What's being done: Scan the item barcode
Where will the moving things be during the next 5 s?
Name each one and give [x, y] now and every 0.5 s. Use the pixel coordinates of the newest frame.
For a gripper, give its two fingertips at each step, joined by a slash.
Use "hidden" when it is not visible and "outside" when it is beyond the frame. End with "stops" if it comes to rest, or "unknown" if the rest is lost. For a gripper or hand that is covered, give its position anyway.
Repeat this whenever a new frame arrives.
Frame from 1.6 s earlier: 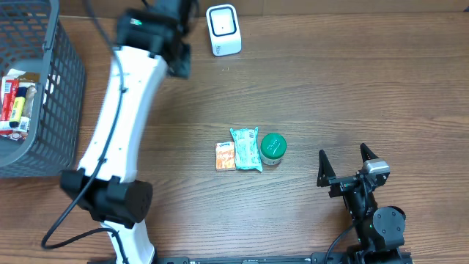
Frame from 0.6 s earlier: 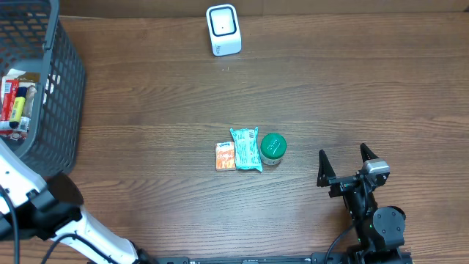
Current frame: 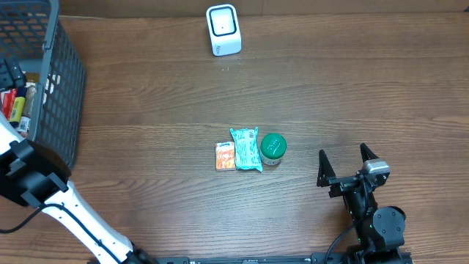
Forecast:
yellow highlighter: [18, 107] [18, 107] [19, 107] [20, 106] [21, 105] hidden hidden hidden hidden [19, 103] [22, 116]
beige and brown snack pouch: [18, 104] [19, 102] [21, 101] [22, 99] [23, 97] [22, 98] [22, 99] [22, 99] [22, 99] [21, 98] [14, 85]
red stick packet: [8, 106] [14, 104] [19, 102] [24, 100] [29, 98] [28, 100] [27, 101] [28, 101] [28, 100] [26, 100] [14, 85]
robot's left gripper: outside/[19, 81] outside/[28, 103] [14, 110]/[39, 106] [15, 110]/[46, 103] [22, 105]/[54, 100] [25, 116]/[55, 107] [9, 104]/[44, 94] [24, 113]/[56, 104] [38, 109]/[43, 108] [28, 102]/[33, 100] outside

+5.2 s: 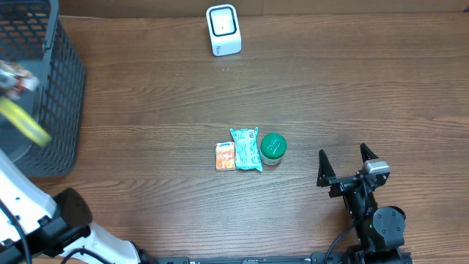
yellow highlighter: [23, 121] [89, 154] [154, 186] [207, 213] stops
beige and brown snack pouch: [12, 79] [68, 101] [125, 124] [170, 144] [169, 149] stops
red stick packet: [9, 79] [65, 103] [121, 126] [166, 149] [168, 158] stops
robot's left gripper: outside [112, 81]/[117, 79] [153, 117]/[157, 117] [164, 146]/[171, 145] [154, 140]/[177, 139] [170, 137]/[195, 141] [201, 185]/[216, 194] [208, 203]/[219, 209] [211, 205]/[221, 209] [212, 208]/[221, 211] [207, 218]/[216, 219]

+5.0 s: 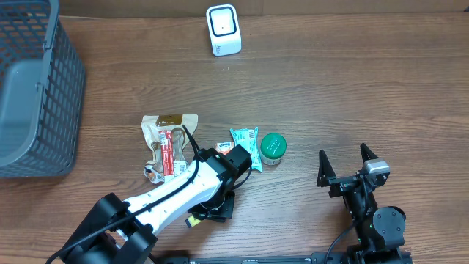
yellow highlighter: [207, 213] [207, 213] [207, 213] [203, 210] [195, 206] stops
robot's left gripper: [207, 218]/[216, 219] [207, 226]/[210, 226] [218, 221]/[221, 222] [215, 212]/[218, 212] [209, 194]/[211, 195] [207, 176]/[213, 177] [192, 187]/[203, 189] [189, 195]/[199, 196] [192, 193]/[199, 194] stops

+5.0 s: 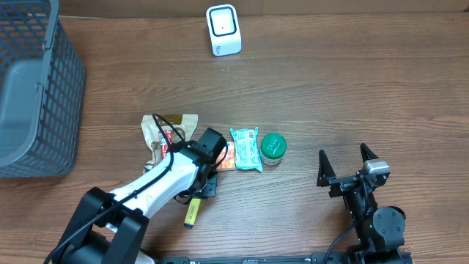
yellow highlighter: [194, 205] [197, 205] [213, 175] [222, 163] [228, 157] stops
robot's left gripper: [195, 193]/[200, 193] [197, 192]/[201, 192] [213, 160]/[213, 160] [225, 139]/[225, 139] [225, 141]/[225, 141] [215, 140]/[231, 139] [215, 152]/[227, 151] [219, 164]/[226, 164] [211, 144]/[213, 144] [142, 118]/[150, 114] [113, 128]/[131, 119]

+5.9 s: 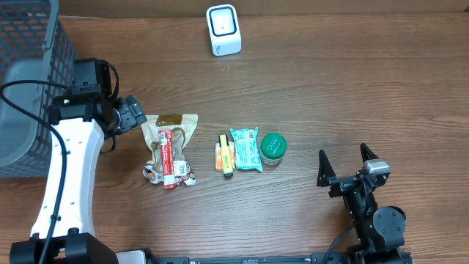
green-lidded jar: [273, 149] [273, 149] [273, 149] [273, 149] [273, 149] [273, 149] [273, 149] [272, 149] [272, 149] [277, 147] [282, 144]
robot's right gripper: [323, 152]/[361, 145] [324, 151]/[359, 147] [339, 152]/[374, 147] [345, 138]/[384, 136] [306, 123]/[341, 129] [287, 130]/[318, 139] [274, 134]/[306, 142] [260, 138]/[293, 143] [257, 147]/[289, 150] [260, 148]/[286, 151] [273, 142]/[294, 145]

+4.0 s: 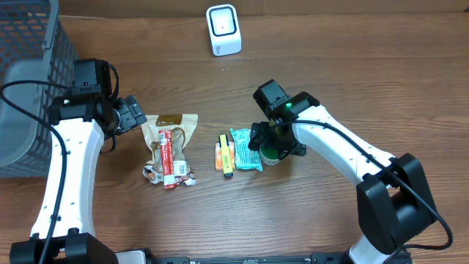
green-lidded jar: [272, 149] [277, 147] [282, 144] [285, 143] [285, 143] [285, 143] [285, 143] [285, 143] [285, 143] [286, 144] [282, 149]
robot's right gripper: [257, 147]/[289, 150] [260, 148]/[286, 151] [273, 142]/[294, 145] [272, 141]/[305, 144] [274, 142]/[303, 145] [274, 141]/[303, 145] [273, 140]/[302, 144] [274, 142]/[300, 146] [273, 141]/[299, 145] [274, 142]/[298, 146] [277, 147]/[299, 151]

